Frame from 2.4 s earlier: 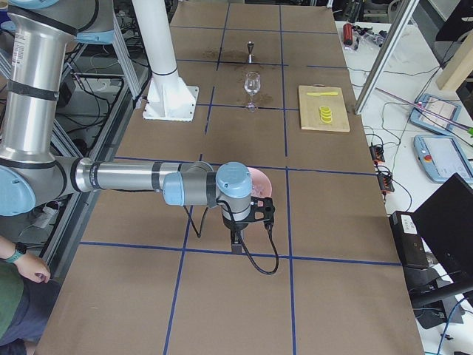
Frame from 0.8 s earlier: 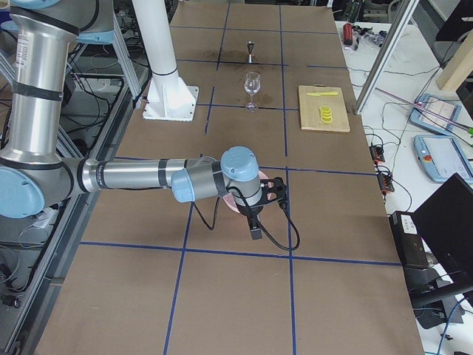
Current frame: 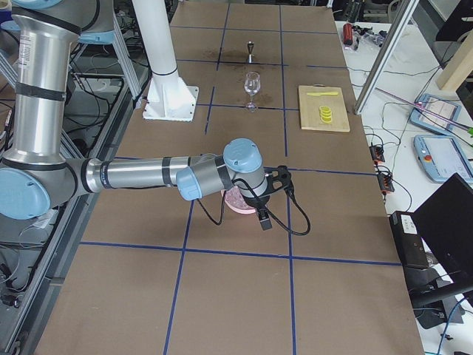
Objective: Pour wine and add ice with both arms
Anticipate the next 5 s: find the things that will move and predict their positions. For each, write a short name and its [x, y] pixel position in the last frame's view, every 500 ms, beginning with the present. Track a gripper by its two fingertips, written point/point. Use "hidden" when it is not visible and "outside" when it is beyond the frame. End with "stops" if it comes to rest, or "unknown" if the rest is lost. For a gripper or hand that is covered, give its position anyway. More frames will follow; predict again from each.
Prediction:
robot's left gripper: outside [279, 3]/[273, 9] [273, 24]/[269, 30] [262, 37]/[258, 43] [256, 40]/[253, 48] [254, 44]/[251, 51] [252, 48]/[249, 55] [251, 53]/[249, 58] stops

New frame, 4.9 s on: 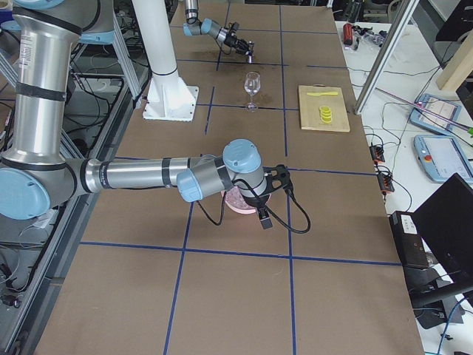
metal jigger: [251, 53] [251, 50] [251, 47] [251, 42] [246, 44] [239, 48] [238, 53] [242, 57] [246, 61] [249, 63] [250, 64]
robot's left gripper: [251, 55]/[250, 57] [252, 54]/[251, 56] [252, 51]/[251, 52] [252, 46]/[251, 47] [250, 42]/[248, 45] [240, 51]/[238, 53] [238, 60]/[235, 61] [243, 64]/[240, 65] [247, 68]/[244, 70] [251, 71]/[247, 72] [251, 71]/[247, 72]

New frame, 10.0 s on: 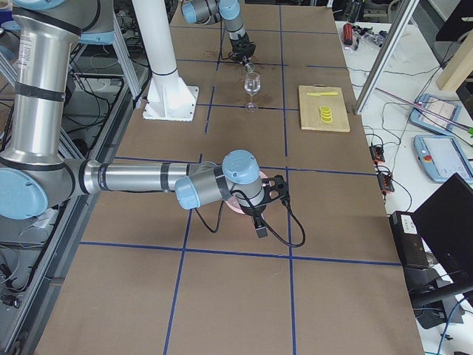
metal jigger: [247, 64] [247, 64] [249, 55] [251, 45] [254, 36] [260, 29] [266, 23] [266, 30] [263, 39] [255, 47] [254, 49]
robot's left gripper: [246, 66]/[243, 68] [246, 66]/[243, 68] [246, 63]/[243, 64] [251, 54]/[247, 56] [253, 41]/[250, 43] [259, 35]/[257, 37] [267, 27]/[265, 29] [270, 33]/[269, 35] [263, 44]/[263, 46] [256, 51]/[256, 53] [253, 54]/[252, 56]

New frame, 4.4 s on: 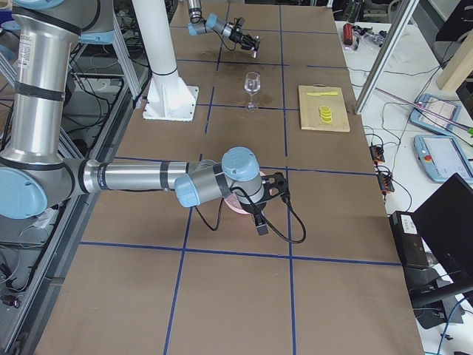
robot's left gripper: [257, 51]/[256, 53] [253, 54]/[253, 56] [252, 54]/[251, 56] [251, 55]/[250, 57] [250, 56]/[249, 57] [250, 55]/[249, 58] [250, 52]/[248, 57] [251, 43]/[248, 49] [252, 39]/[249, 43] [253, 31]/[249, 36] [262, 25]/[256, 32]

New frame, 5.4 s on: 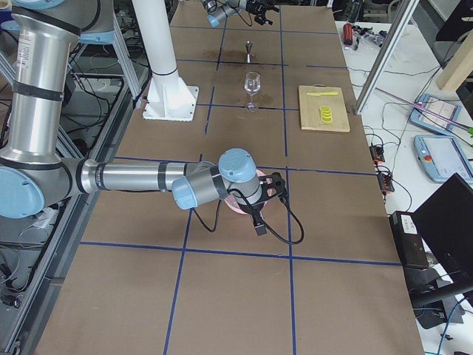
robot's left gripper: [277, 14]/[271, 26] outside/[282, 5] outside outside outside stops
robot's right gripper: [255, 206]/[262, 230] [252, 208]/[259, 232] [251, 209]/[258, 233] [251, 208]/[258, 232] [251, 196]/[256, 220] [249, 169]/[253, 191] [248, 170]/[254, 189] [244, 176]/[249, 193] [247, 183]/[251, 197] stops

